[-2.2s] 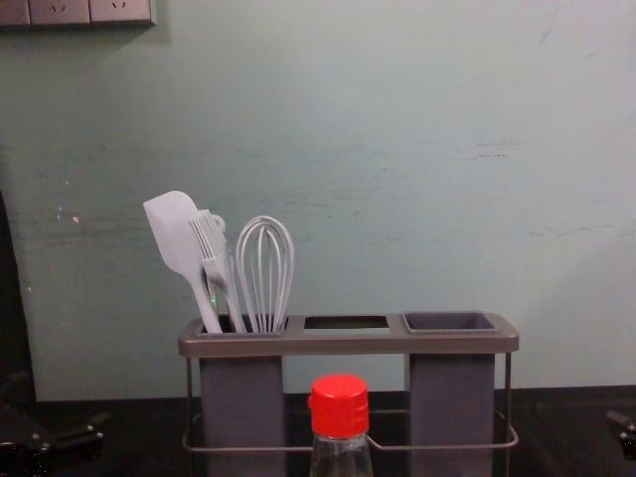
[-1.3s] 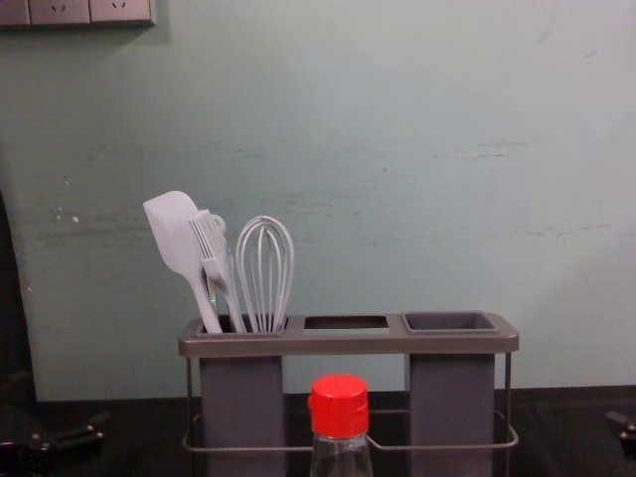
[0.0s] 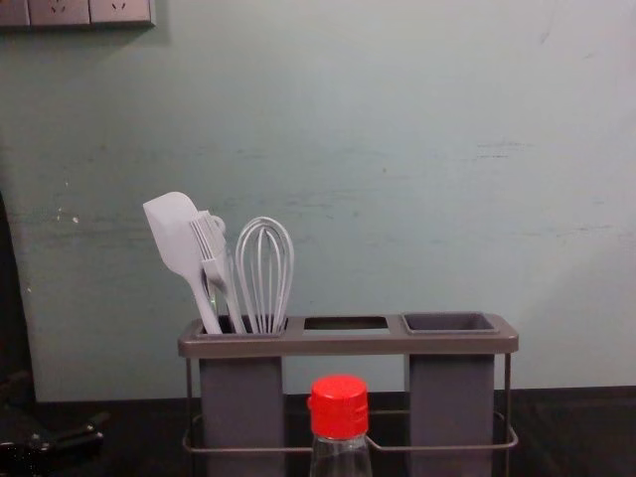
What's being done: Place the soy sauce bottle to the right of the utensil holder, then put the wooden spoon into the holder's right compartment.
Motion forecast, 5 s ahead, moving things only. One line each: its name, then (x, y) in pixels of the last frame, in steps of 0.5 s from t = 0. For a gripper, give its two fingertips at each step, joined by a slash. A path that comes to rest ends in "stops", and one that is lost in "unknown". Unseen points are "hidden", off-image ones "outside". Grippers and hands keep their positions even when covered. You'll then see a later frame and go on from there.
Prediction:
soy sauce bottle with red cap: (341, 462) (341, 462) (341, 462) (341, 462) (341, 462) (341, 462) (343, 461) (355, 443) (392, 417) (511, 406) (630, 396)
robot's right gripper: outside (553, 454)/(586, 381) (414, 448)/(453, 381) (344, 452)/(391, 385) (298, 442)/(351, 382) (300, 440)/(350, 383) (312, 424)/(340, 393) (321, 411)/(341, 388) (363, 342)/(382, 320) (539, 307)/(552, 287) (630, 312)/outside

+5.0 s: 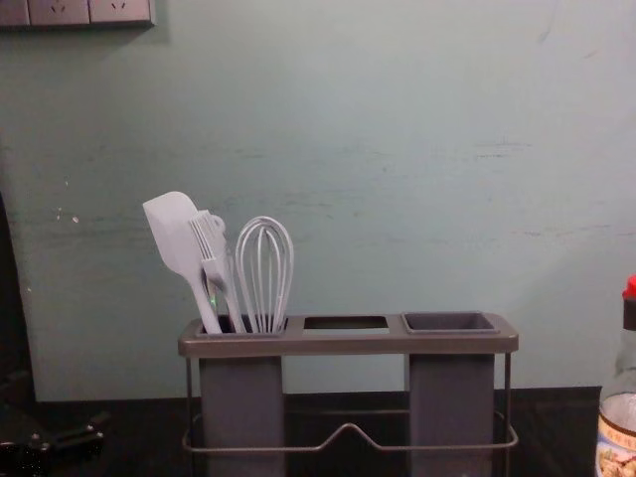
soy sauce bottle with red cap: (630, 396) (615, 395) (591, 393) (568, 395) (566, 401) stops
robot's right gripper: (630, 312)/outside (617, 308)/(633, 293) (576, 319)/(592, 305) (552, 320)/(567, 306) (550, 330)/(566, 317) (554, 332)/(570, 319) (556, 333)/(572, 320) (547, 340)/(578, 315) (543, 344)/(585, 311) (550, 332)/(593, 298) (583, 278)/(623, 243)

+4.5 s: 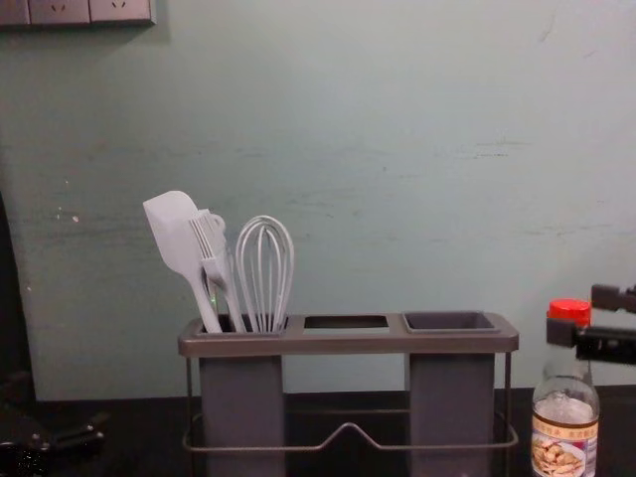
robot's right gripper: (550, 332)/(593, 298) (583, 278)/(623, 243) (567, 314)/(595, 265) outside outside outside outside outside outside outside outside

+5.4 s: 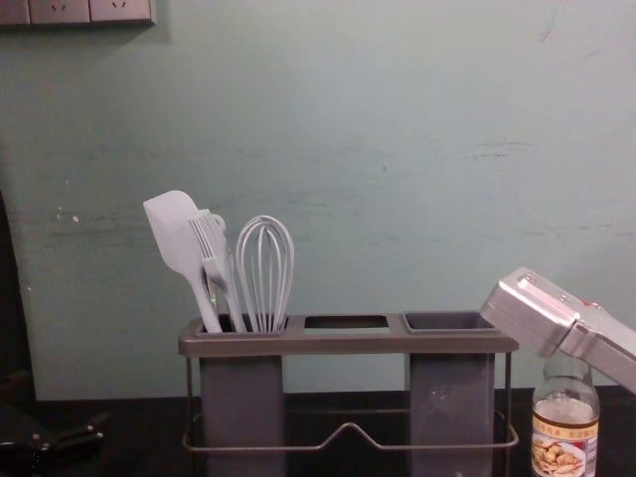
wooden spoon: hidden hidden (464, 441) (508, 316) (483, 198) (454, 162) (435, 161) (420, 179) (412, 195) (415, 221) (417, 246)
robot's right gripper: outside outside (423, 465)/(458, 407) (423, 261)/(466, 227) (402, 123)/(452, 100) (385, 89)/(437, 76) (384, 98)/(433, 85) (365, 124)/(414, 109) (356, 141)/(405, 126) (351, 178)/(399, 160) (367, 197)/(414, 178)

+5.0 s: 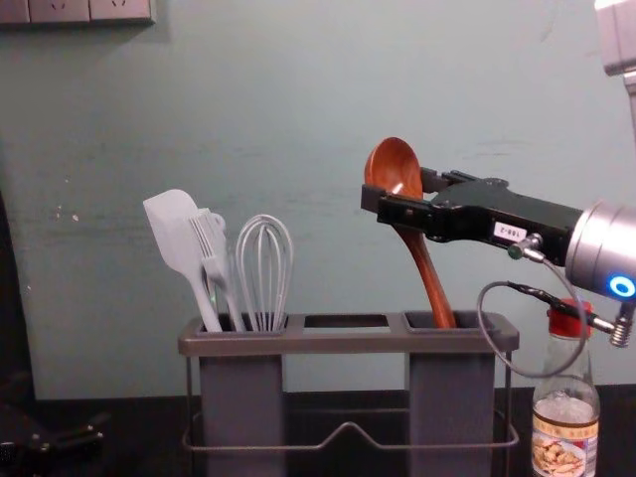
wooden spoon: (417, 246) (422, 262) (427, 274) (425, 299) (427, 306) (433, 317) (429, 318) stops
robot's right gripper: (367, 197)/(414, 178) (378, 215)/(425, 195) (388, 229)/(435, 209) (387, 258)/(434, 235) (390, 264)/(436, 242) (386, 266)/(440, 240) (386, 266)/(441, 239) (392, 240)/(449, 215) (424, 215)/(484, 195) (502, 264)/(570, 245) (553, 365)/(634, 335)

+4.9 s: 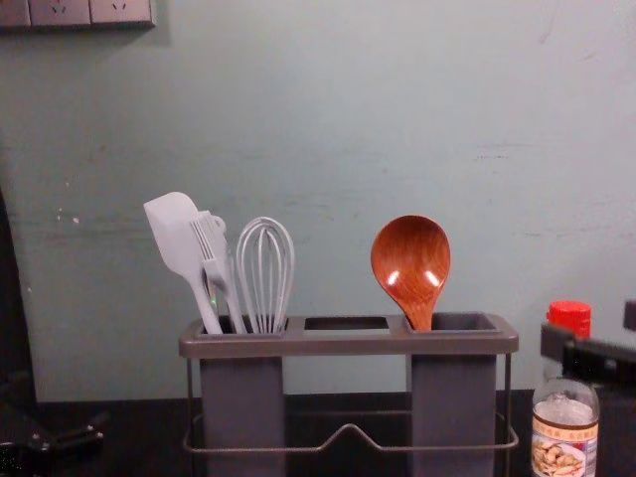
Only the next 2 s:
robot's right gripper: (546, 340)/(626, 313) (581, 423)/outside (591, 436)/outside (582, 459)/outside (583, 456)/outside

